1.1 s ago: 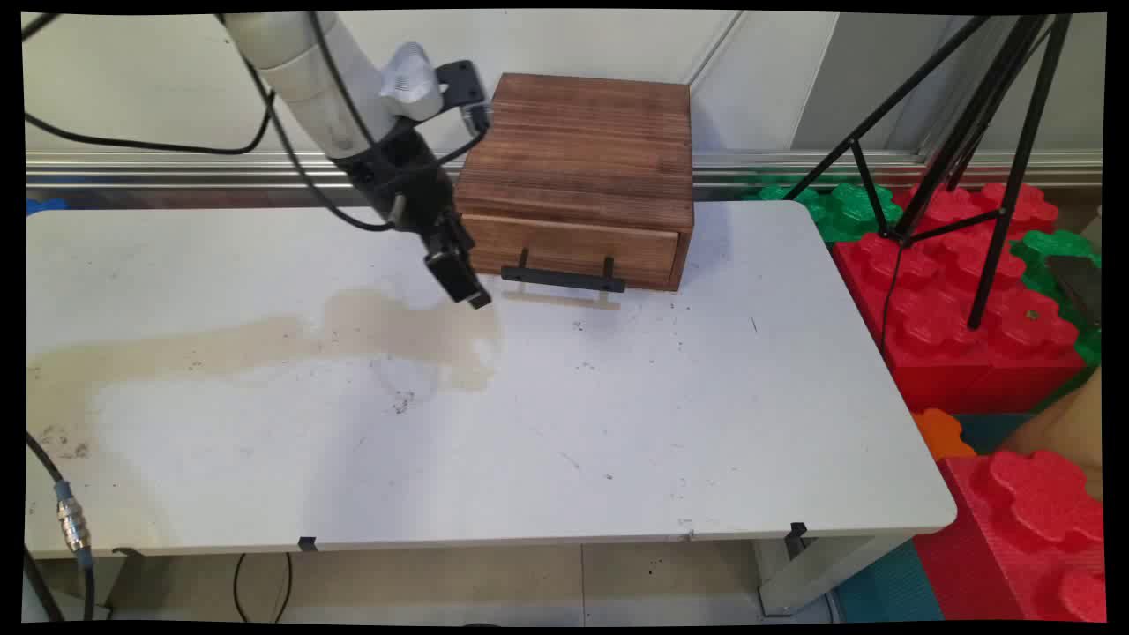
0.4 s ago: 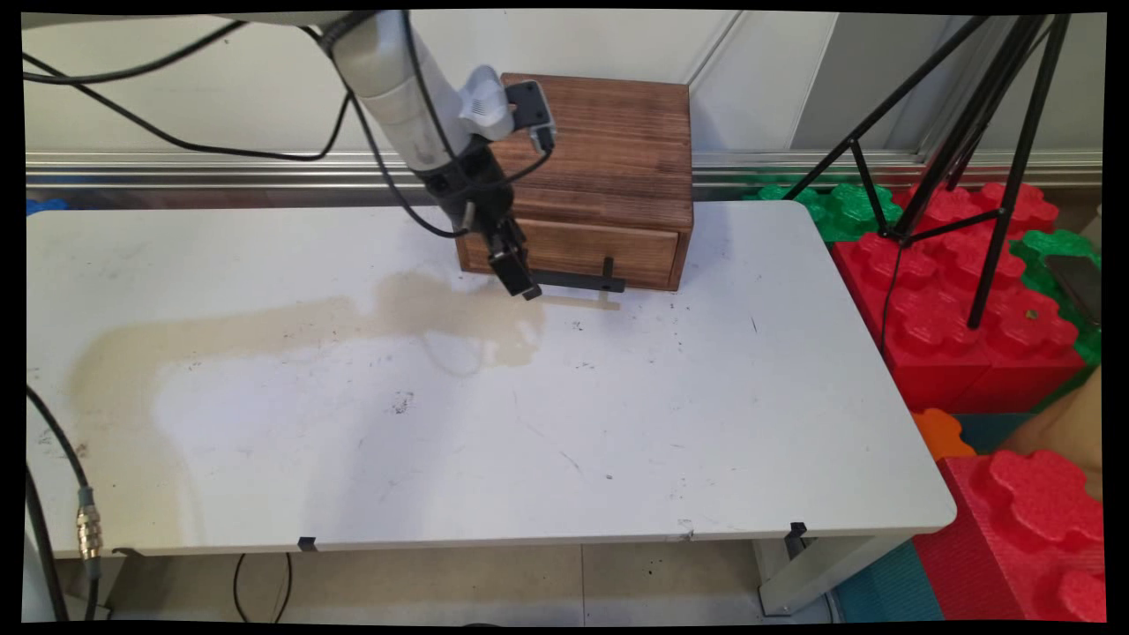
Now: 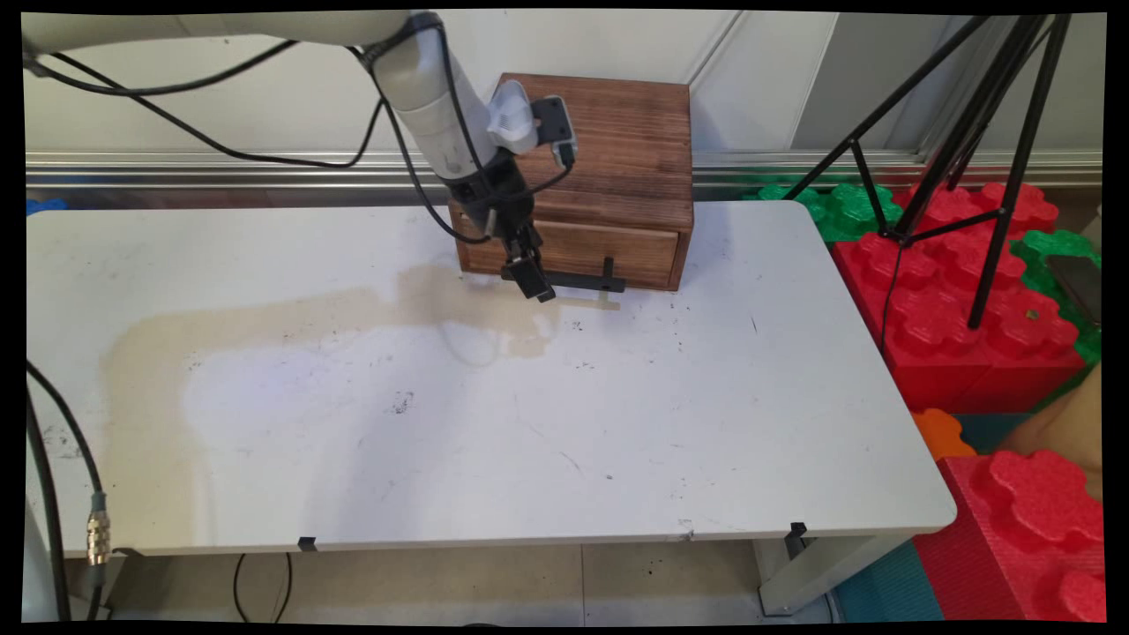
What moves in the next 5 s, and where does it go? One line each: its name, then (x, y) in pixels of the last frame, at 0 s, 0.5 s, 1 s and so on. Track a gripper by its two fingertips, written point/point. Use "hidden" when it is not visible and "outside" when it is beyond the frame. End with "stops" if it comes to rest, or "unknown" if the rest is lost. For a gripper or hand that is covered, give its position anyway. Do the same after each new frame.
wooden drawer with black handle: (577, 196) (577, 196) (577, 196) (577, 196) (577, 202) (576, 212) (573, 226) (570, 241) (566, 256) (563, 275) (559, 294)
black robot gripper: (547, 296)/(538, 254) (552, 308)/(546, 264) (555, 316)/(552, 272) (557, 325)/(555, 281) (560, 338)/(558, 291) (563, 353)/(562, 304) (564, 372)/(563, 323) (564, 395)/(562, 342) (559, 418)/(556, 363) (550, 443)/(548, 386) (542, 468)/(540, 409)

